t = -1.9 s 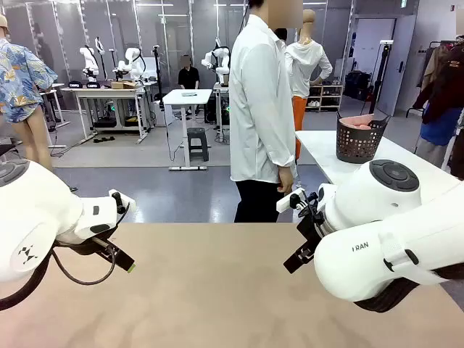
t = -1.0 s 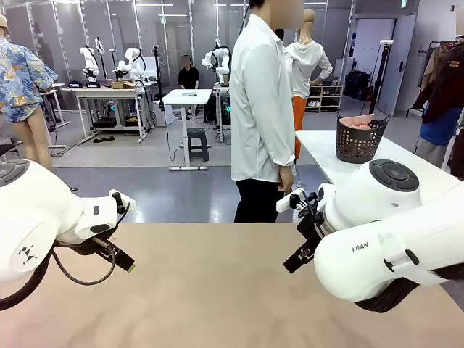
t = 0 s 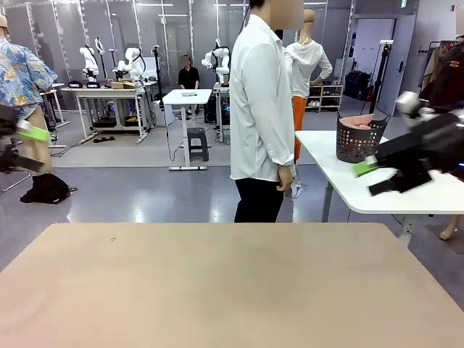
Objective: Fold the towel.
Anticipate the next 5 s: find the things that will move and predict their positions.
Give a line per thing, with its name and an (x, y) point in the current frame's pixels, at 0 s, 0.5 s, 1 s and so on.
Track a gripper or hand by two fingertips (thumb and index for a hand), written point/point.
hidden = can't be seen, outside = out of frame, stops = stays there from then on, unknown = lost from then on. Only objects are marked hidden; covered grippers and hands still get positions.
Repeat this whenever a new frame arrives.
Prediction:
black perforated basket: (360, 139) (360, 139) (358, 139) (349, 140) (340, 140) (326, 144) (294, 160) (270, 172) (282, 177) (338, 217) (342, 218)
pink towel: (358, 133) (358, 133) (356, 133) (347, 134) (338, 134) (325, 138) (293, 154) (270, 168) (282, 175) (336, 206) (339, 194)
hand on the left: (291, 189)/(285, 193) (291, 186)/(285, 190) (293, 180)/(287, 184) (303, 164)/(301, 171) (312, 148)/(316, 157) (312, 137)/(318, 149) (270, 148)/(276, 163) (239, 153)/(243, 170) (249, 153)/(249, 176) (301, 181)/(295, 200) (319, 174)/(312, 192)
hand on the right: outside outside outside outside outside (285, 151)/(284, 157) (282, 146)/(285, 151) (279, 144)/(288, 148) (296, 143)/(304, 147) (345, 176)/(353, 183) (348, 178)/(356, 187)
robot's left gripper: (46, 142)/(43, 169) outside outside outside stops
robot's right gripper: (371, 195)/(357, 175) (460, 208)/outside outside stops

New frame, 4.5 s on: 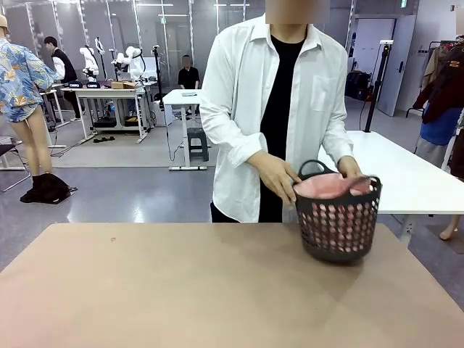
black perforated basket: (338, 217) (342, 218) (347, 220) stops
pink towel: (336, 206) (339, 194) (343, 183) (295, 136) (219, 220) (208, 251) (209, 246) (210, 239) (215, 188) (216, 208) (216, 232)
hand on the left: (301, 181)/(295, 200) (319, 174)/(312, 192) (337, 167)/(329, 184) (272, 133)/(266, 149) (215, 192)/(203, 215) (210, 218)/(193, 240) (198, 211)/(185, 227) (183, 200)/(175, 209) (167, 107)/(158, 118) (168, 134)/(162, 142) (165, 169)/(163, 177)
hand on the right: (345, 176)/(353, 183) (348, 178)/(356, 187) (351, 180)/(360, 191) (352, 181)/(362, 194) (352, 181)/(362, 194) (329, 145)/(342, 152) (303, 158)/(312, 165) (278, 186)/(282, 195) (290, 124)/(294, 135) (281, 131)/(285, 137) (275, 156)/(270, 165)

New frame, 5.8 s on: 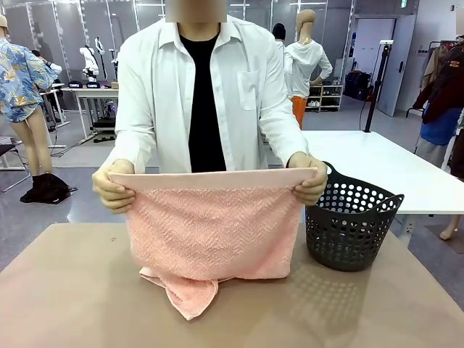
pink towel: (213, 231) (214, 225) (216, 219) (218, 214) (220, 212) (221, 212) (220, 212) (220, 211) (220, 210) stops
hand on the left: (118, 172)/(134, 193) (122, 160)/(133, 181) (125, 149)/(132, 169) (127, 140)/(133, 161) (130, 138)/(135, 158) (130, 138)/(135, 159) (128, 138)/(132, 159) (127, 138)/(131, 159) (126, 137)/(130, 158) (125, 134)/(128, 155) (124, 133)/(127, 154)
hand on the right: (310, 167)/(302, 183) (312, 159)/(303, 174) (314, 151)/(305, 165) (317, 146)/(308, 160) (319, 143)/(311, 158) (320, 142)/(312, 155) (319, 141)/(311, 154) (319, 140)/(312, 153) (321, 138)/(312, 152) (321, 136)/(312, 150) (320, 135)/(312, 148)
robot's left gripper: outside outside outside outside outside (10, 94)/(5, 69) (18, 105)/(16, 78) (17, 105)/(16, 78) (57, 99)/(60, 67) (112, 107)/(120, 74) (142, 131)/(150, 102)
robot's right gripper: outside outside outside outside/(460, 112) (428, 98)/(419, 104) (388, 80)/(380, 100) (366, 79)/(361, 101) (367, 78)/(362, 100) (326, 66)/(330, 93) (298, 70)/(307, 95) (285, 98)/(294, 121)

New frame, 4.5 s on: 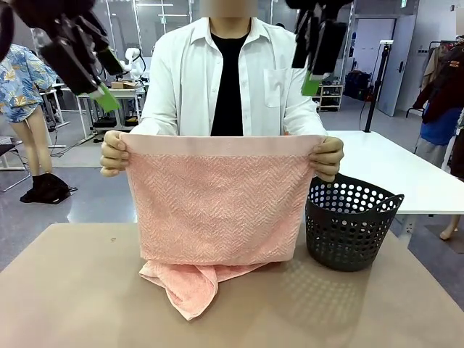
hand on the left: (125, 134)/(128, 155) (124, 133)/(127, 154) (122, 132)/(125, 152) (121, 131)/(124, 151) (121, 130)/(124, 150) (120, 129)/(123, 149) (119, 130)/(122, 150) (118, 132)/(121, 152) (116, 134)/(120, 155) (117, 152)/(122, 174) (138, 215)/(147, 232)
hand on the right: (321, 136)/(312, 150) (320, 135)/(312, 148) (318, 133)/(311, 145) (317, 132)/(310, 144) (317, 132)/(310, 143) (316, 131)/(310, 142) (315, 132)/(309, 143) (314, 134)/(308, 145) (313, 135)/(308, 147) (307, 152)/(300, 166) (283, 201)/(272, 218)
robot's left gripper: (112, 107)/(120, 74) (142, 131)/(150, 102) (145, 144)/(154, 118) (149, 156)/(158, 131) (148, 161)/(157, 137) (152, 163)/(154, 157) (151, 161)/(151, 160) stops
robot's right gripper: (298, 70)/(307, 95) (285, 98)/(294, 121) (280, 119)/(288, 141) (276, 139)/(283, 159) (278, 142)/(284, 162) (280, 157)/(283, 167) (281, 163)/(281, 165) stops

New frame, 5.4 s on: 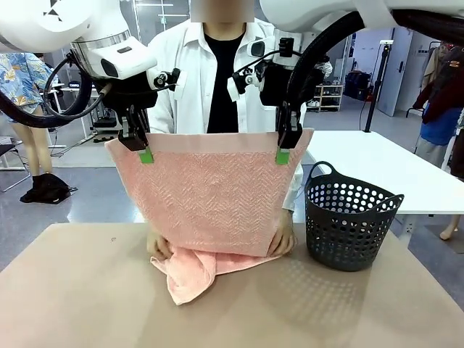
pink towel: (212, 202) (212, 193) (216, 188) (217, 196) (212, 215) (212, 214) (213, 205) (214, 180) (214, 185) (214, 196) (213, 202)
hand on the left: (167, 241)/(171, 255) (175, 221)/(173, 236) (186, 202)/(187, 216) (194, 184)/(197, 198) (198, 173)/(202, 185) (192, 159)/(199, 173) (183, 141)/(188, 154) (172, 98)/(174, 111) (155, 113)/(161, 124) (125, 123)/(127, 139) (118, 129)/(113, 153)
hand on the right: (276, 233)/(268, 253) (269, 215)/(261, 229) (270, 199)/(260, 213) (264, 179)/(253, 193) (257, 166)/(246, 179) (265, 149)/(253, 159) (257, 123)/(249, 130) (302, 101)/(297, 113) (304, 116)/(298, 126) (307, 125)/(304, 135) (307, 130)/(312, 145)

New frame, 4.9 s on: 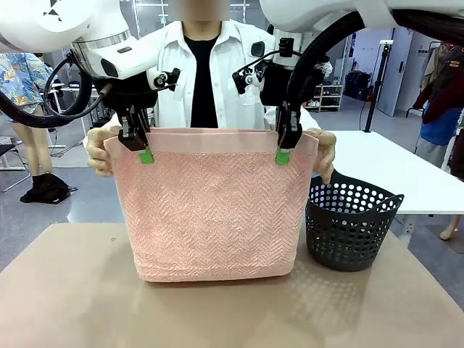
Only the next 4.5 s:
pink towel: (213, 202) (214, 203) (214, 201) (215, 198) (217, 195) (215, 192) (214, 194) stops
hand on the left: (118, 129)/(110, 154) (118, 130)/(123, 146) (119, 127)/(125, 144) (119, 124)/(125, 137) (120, 120)/(125, 131) (112, 115)/(123, 125) (111, 116)/(121, 127) (119, 140)/(130, 152) (130, 170)/(141, 184) (138, 194)/(151, 209)
hand on the right: (307, 130)/(315, 144) (304, 130)/(301, 146) (305, 130)/(301, 144) (307, 124)/(302, 138) (308, 119)/(303, 133) (312, 117)/(306, 130) (312, 117)/(309, 130) (304, 141)/(299, 154) (293, 170)/(285, 184) (284, 194)/(274, 209)
robot's left gripper: (150, 161)/(150, 161) (150, 161)/(150, 160) (145, 165)/(153, 144) (145, 140)/(152, 113) (146, 135)/(152, 108) (151, 147)/(156, 127) (156, 146)/(156, 144) stops
robot's right gripper: (281, 163)/(281, 164) (281, 163)/(281, 164) (280, 153)/(283, 164) (286, 125)/(288, 141) (283, 116)/(287, 137) (279, 128)/(283, 146) (281, 146)/(282, 149) stops

